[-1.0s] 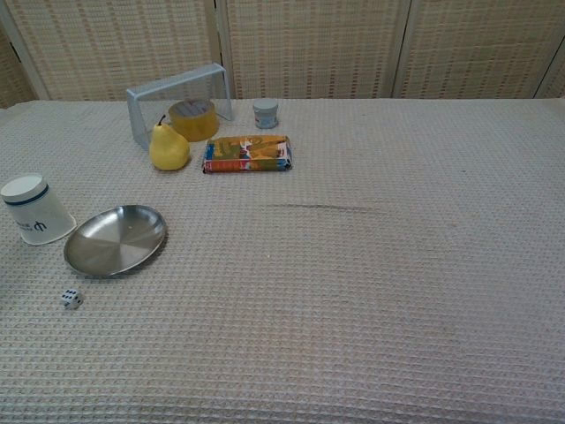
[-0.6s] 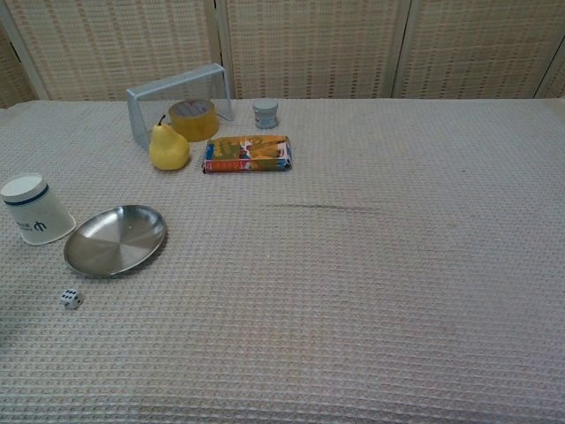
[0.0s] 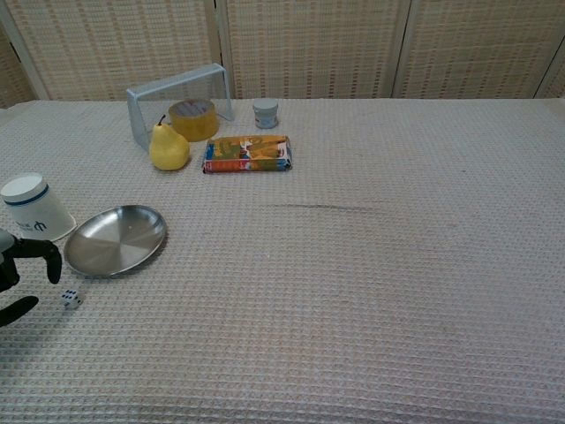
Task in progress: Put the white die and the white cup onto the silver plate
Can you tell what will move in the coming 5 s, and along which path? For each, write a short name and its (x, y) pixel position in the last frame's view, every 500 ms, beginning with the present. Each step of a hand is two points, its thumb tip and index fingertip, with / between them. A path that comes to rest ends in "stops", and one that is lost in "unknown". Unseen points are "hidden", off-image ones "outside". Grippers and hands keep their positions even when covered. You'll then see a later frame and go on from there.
white die: (72, 299) (72, 299) (72, 297) (72, 292) (98, 246) (115, 243) stops
left robot hand: (36, 299)/(55, 282) (56, 302)/(78, 280) (64, 304)/(80, 288) (67, 299)/(80, 284) (94, 253)/(105, 238) (109, 243)/(125, 220) (78, 220)/(109, 168) (11, 205)/(47, 129) (15, 209)/(48, 155) (13, 212)/(44, 170) (14, 212)/(42, 177)

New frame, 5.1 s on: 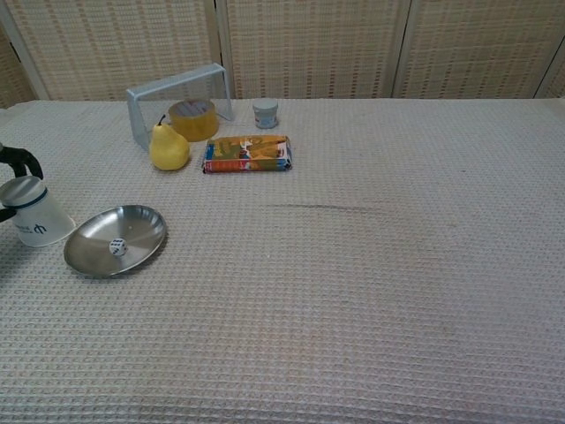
white die: (117, 247) (117, 247) (117, 247) hidden hidden hidden hidden hidden hidden hidden (100, 246)
white paper cup: (36, 213) (41, 205) (70, 199) (101, 222) (96, 216) (103, 225) (92, 214) (94, 231) (84, 217) (88, 216) (67, 202)
silver plate: (116, 240) (116, 240) (116, 240) (116, 240) (114, 239) (110, 238) (110, 238) (103, 237) (102, 238) stops
left robot hand: (15, 212)/(41, 178) (19, 204)/(45, 170) (42, 196)/(72, 161) (76, 220)/(107, 184) (76, 216)/(104, 181) (81, 224)/(109, 189) (72, 214)/(99, 179) (72, 230)/(102, 195) (64, 216)/(93, 182) (68, 216)/(94, 181) (47, 202)/(71, 167)

